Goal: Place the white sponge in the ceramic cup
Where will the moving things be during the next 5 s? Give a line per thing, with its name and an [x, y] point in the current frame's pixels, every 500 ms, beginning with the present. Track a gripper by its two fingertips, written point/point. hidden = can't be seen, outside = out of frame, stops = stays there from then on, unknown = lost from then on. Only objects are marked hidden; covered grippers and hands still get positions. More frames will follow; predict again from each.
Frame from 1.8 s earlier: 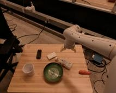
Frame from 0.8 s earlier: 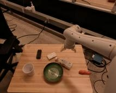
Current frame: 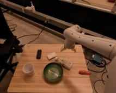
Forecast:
robot's right gripper: [74, 53]/[62, 52] [74, 52]/[62, 52] [63, 52]/[52, 51] [60, 52]/[48, 51] [59, 52]/[48, 51] [57, 53]/[46, 53] [57, 54]/[46, 54] [57, 54]/[47, 53] [57, 56]/[48, 55] [53, 58]/[50, 57] [52, 57]/[52, 57]

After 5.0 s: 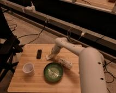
white sponge: [51, 56] [50, 52] [46, 50] [38, 52] [35, 54] [35, 54] [30, 58] [27, 66] [26, 67] [27, 67] [28, 68]
robot's right gripper: [52, 57]/[52, 57] [52, 51]/[51, 51] [47, 50]/[47, 50] [40, 50]/[39, 51] [36, 53]/[36, 53] [36, 53]/[36, 53] [32, 57]/[31, 57] [28, 63]/[27, 64] [27, 65]/[26, 65] [28, 64]/[28, 64] [31, 65]/[28, 68]

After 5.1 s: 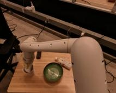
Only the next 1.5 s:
robot's right gripper: [31, 65]/[27, 69] [33, 62]/[22, 71] [33, 60]/[22, 69] [35, 54]/[24, 62]

